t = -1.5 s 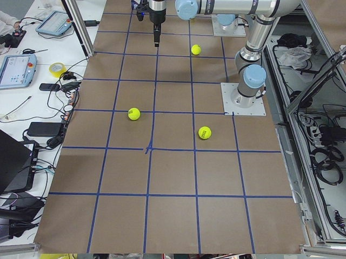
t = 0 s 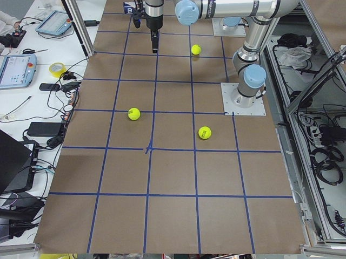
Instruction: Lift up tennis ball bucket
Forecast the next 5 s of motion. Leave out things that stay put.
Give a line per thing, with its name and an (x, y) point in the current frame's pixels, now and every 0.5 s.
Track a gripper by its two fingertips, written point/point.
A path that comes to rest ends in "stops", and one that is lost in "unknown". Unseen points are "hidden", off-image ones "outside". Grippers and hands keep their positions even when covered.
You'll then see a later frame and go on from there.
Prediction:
tennis ball can: (136, 8) (133, 23) (134, 35) (136, 45) (137, 54) (137, 58) (136, 61) (137, 63) stops
left gripper: (146, 10)/(146, 6) (143, 23)/(138, 19) (142, 33)/(134, 30) (142, 41)/(133, 39) (142, 47)/(132, 47) (142, 49)/(131, 49) (142, 51)/(131, 51) (141, 37)/(131, 37) (139, 17)/(133, 17) outside outside
right gripper: (155, 53)/(155, 49) (155, 56)/(155, 53) (154, 59)/(154, 55) (154, 61)/(154, 57) (154, 62)/(154, 58) (155, 63)/(155, 59) (155, 64)/(155, 60) (150, 66)/(150, 61) (144, 68)/(144, 64) (138, 74)/(138, 69) (138, 75)/(138, 71)

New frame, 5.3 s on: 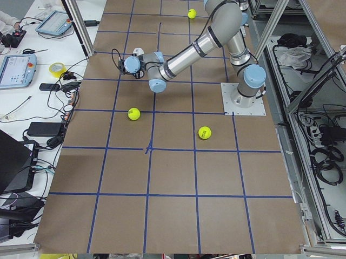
tennis ball can: (138, 63) (138, 63) (138, 63) (135, 61) (129, 57) (131, 56) (133, 56) (135, 56) stops
right gripper: (138, 77)/(138, 72) (139, 76)/(139, 71) (139, 74)/(139, 71) (135, 67)/(135, 64) (128, 54)/(128, 51) (130, 49)/(130, 46) (133, 46)/(133, 44) (135, 46)/(136, 43) (138, 43)/(138, 40) (141, 38)/(141, 35) (145, 34)/(145, 30)

